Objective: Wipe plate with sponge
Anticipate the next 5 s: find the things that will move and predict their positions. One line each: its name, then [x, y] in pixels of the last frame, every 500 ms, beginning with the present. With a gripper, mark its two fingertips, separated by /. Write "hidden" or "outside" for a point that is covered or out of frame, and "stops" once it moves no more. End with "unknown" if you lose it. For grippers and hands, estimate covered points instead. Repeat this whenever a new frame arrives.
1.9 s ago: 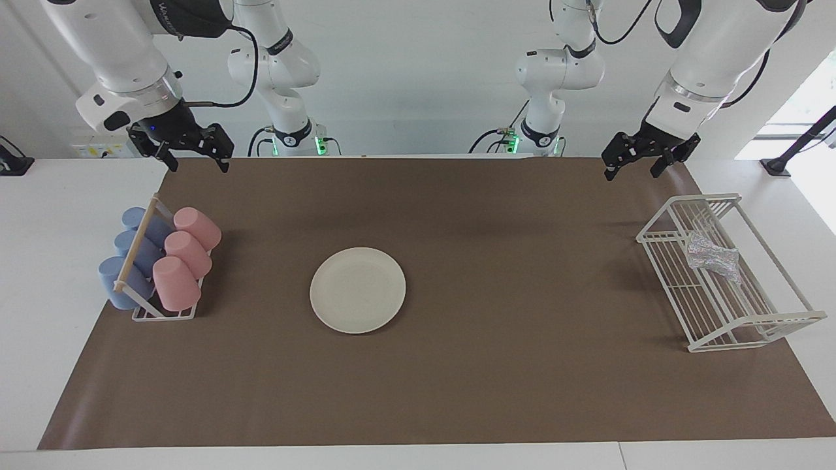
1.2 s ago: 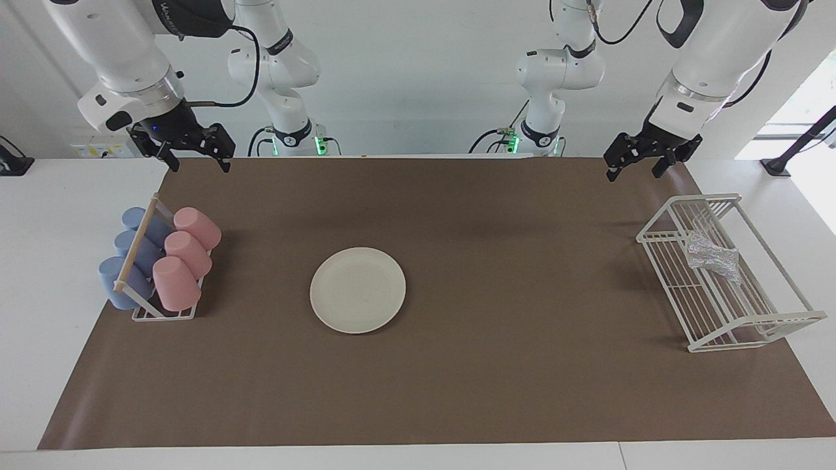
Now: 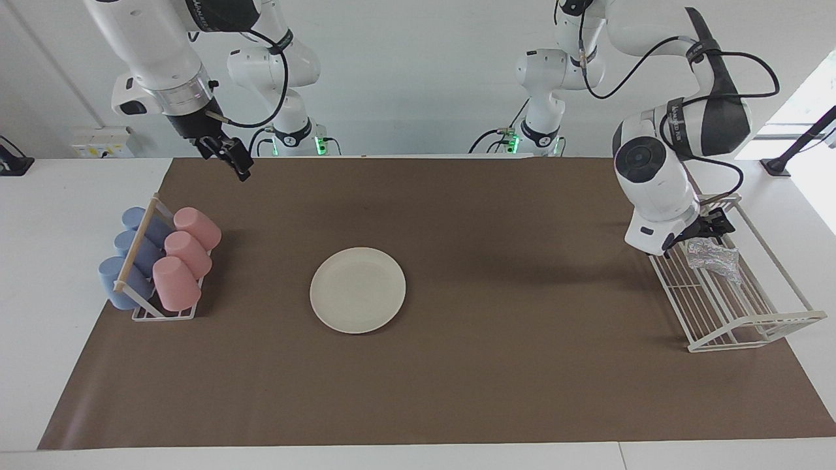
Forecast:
silver mesh sponge: [713, 257] [713, 257] [713, 257] [714, 260] [700, 254] [647, 231] [574, 196] [519, 172] [478, 161] [463, 160] [457, 157]
robot's left gripper: [672, 255]/[720, 240] [685, 271]/[727, 254] [688, 266]/[726, 249] [704, 261]/[712, 257] [701, 259]/[703, 258] [630, 226]/[632, 224] [591, 185]/[593, 185] [528, 164]/[529, 165] [488, 157]/[488, 158] [474, 155]/[474, 156] [469, 151]/[469, 153]
robot's right gripper: [211, 157]/[245, 178] [245, 148]/[262, 180] [250, 145]/[267, 177] [251, 145]/[268, 177] [258, 143]/[276, 175] [261, 142]/[274, 176] [272, 139]/[279, 174] [289, 142]/[292, 176] [330, 144]/[330, 176] [396, 143]/[393, 171] [423, 137]/[422, 165]

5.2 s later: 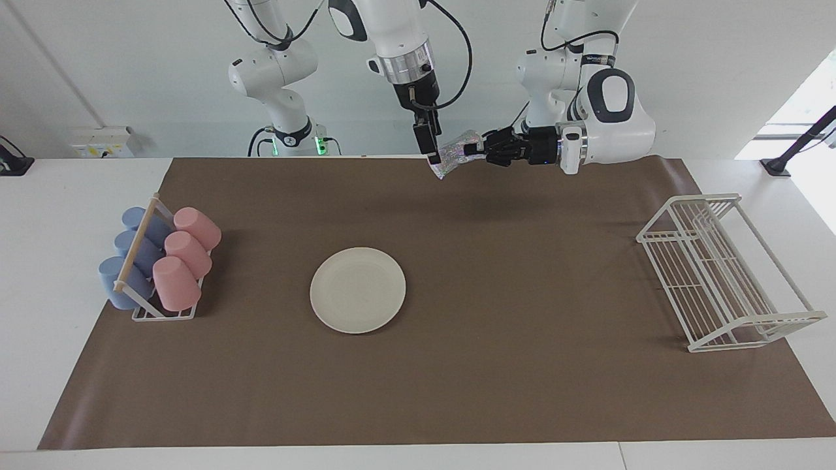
silver mesh sponge: [455, 155] [455, 155] [455, 155] [456, 155] [457, 154] [456, 155] [440, 170] [394, 224] [378, 267] [367, 273] [350, 281]
robot's left gripper: [466, 150]/[466, 151] [466, 150]/[466, 151] [466, 150]/[467, 151] [466, 150]/[466, 151] [466, 150]/[466, 151] [466, 148]/[466, 153] [473, 139]/[473, 159] [472, 143]/[475, 162] [487, 169]/[504, 183] [535, 197]/[564, 205] [555, 210]/[586, 212]
robot's right gripper: [438, 138]/[437, 164] [440, 139]/[440, 165] [442, 139]/[443, 163] [445, 148]/[448, 160] [446, 155]/[446, 156] [445, 156]/[445, 156] [424, 171]/[424, 171] [381, 227]/[381, 228] [363, 270]/[363, 270] [353, 279]/[353, 279] [335, 285]/[335, 286]

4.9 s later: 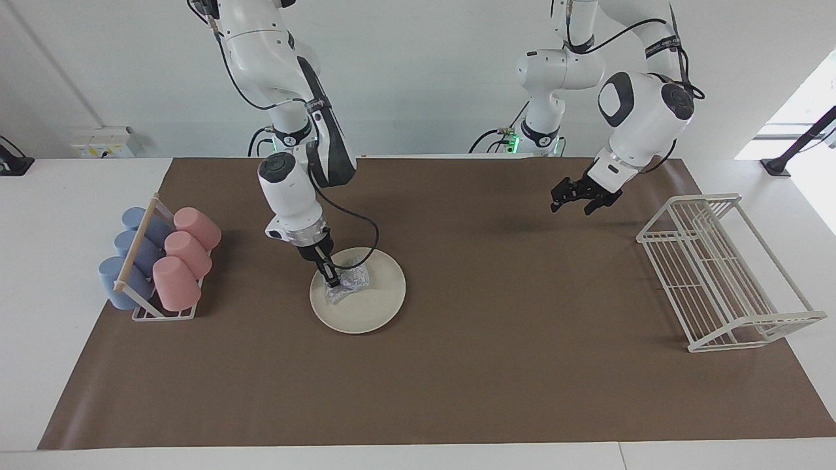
silver mesh sponge: [347, 282] [373, 276] [370, 279] [335, 286] [365, 278] [384, 266] [399, 234] [420, 178] [433, 164] stops
robot's left gripper: [554, 210]/[585, 212] [555, 210]/[586, 213] [555, 210]/[587, 213] [557, 212]/[588, 214] [558, 213]/[589, 215] [557, 213]/[589, 214] [542, 211]/[569, 213] [504, 193]/[520, 199] [490, 163]/[498, 176] [469, 147]/[480, 169] [443, 142]/[457, 166]
robot's right gripper: [334, 285]/[335, 286] [363, 280]/[363, 281] [358, 284]/[358, 285] [325, 292]/[325, 293] [365, 279]/[366, 280] [369, 276]/[370, 276] [379, 242]/[379, 243] [403, 173]/[403, 174] [421, 166]/[422, 166] stops

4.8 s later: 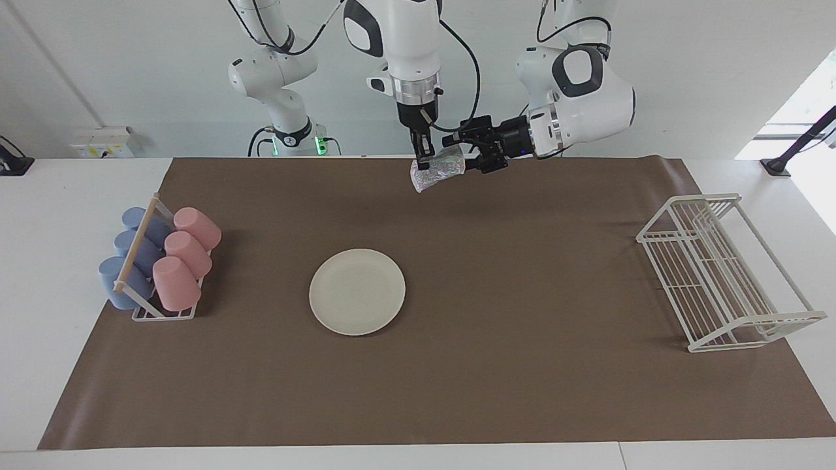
silver mesh sponge: [438, 167] [438, 168] [439, 168] [441, 170] [453, 181] [498, 203] [553, 215] [618, 213] [677, 211] [713, 236] [714, 250]
robot's left gripper: [444, 143]/[458, 166] [443, 146]/[453, 163] [446, 154]/[447, 155] [447, 154]/[448, 156] [458, 167]/[459, 168] [492, 190]/[494, 190] [547, 200]/[549, 199] [612, 197]/[615, 196] [666, 199]/[668, 198] [696, 228]/[698, 226] [697, 242]/[699, 241]
robot's right gripper: [424, 169]/[424, 169] [423, 169]/[424, 170] [424, 169]/[424, 170] [403, 161]/[413, 177] [308, 159]/[338, 180] [221, 169]/[261, 181] [195, 177]/[241, 179] [177, 186]/[225, 184] [168, 175]/[216, 174] stops

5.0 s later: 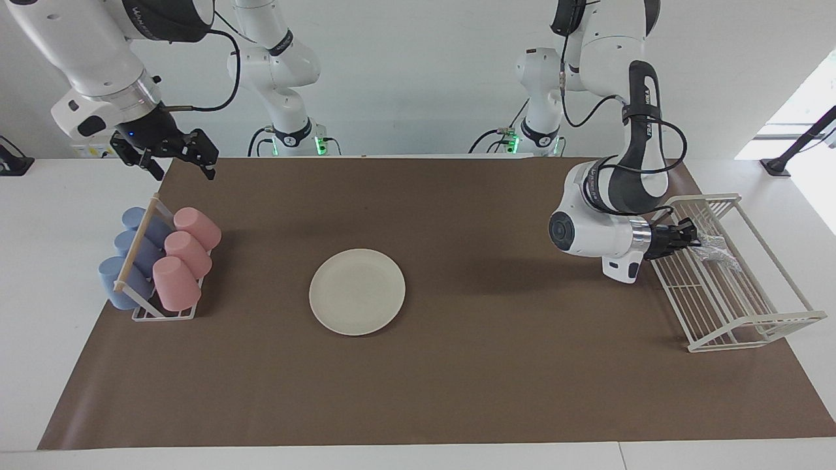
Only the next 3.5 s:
robot's left gripper: [697, 243]/[699, 242] [692, 247]/[694, 246] [688, 254]/[703, 245] [677, 260]/[712, 238] [683, 246]/[727, 224] [669, 217]/[715, 200] [624, 187]/[665, 179] [611, 180]/[652, 175]

